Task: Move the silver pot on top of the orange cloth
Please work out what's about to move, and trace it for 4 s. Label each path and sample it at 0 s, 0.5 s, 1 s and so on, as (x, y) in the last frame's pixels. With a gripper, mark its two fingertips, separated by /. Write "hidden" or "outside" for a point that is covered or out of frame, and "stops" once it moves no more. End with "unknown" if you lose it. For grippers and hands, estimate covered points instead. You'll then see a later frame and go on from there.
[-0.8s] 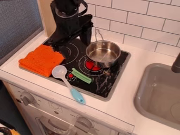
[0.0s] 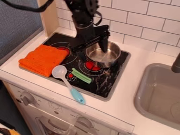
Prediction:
silver pot: (103, 53) (103, 53) (107, 52) (108, 52) (108, 55) (91, 39) (58, 36) (47, 49) (40, 57)
black robot gripper: (84, 62)/(105, 52) (84, 66)/(103, 59) (92, 63)/(100, 59) (93, 64)/(98, 61) (93, 67)/(97, 63) (74, 53)/(78, 49) (42, 52)/(45, 48) (32, 64)/(35, 60) (26, 71)/(30, 67)

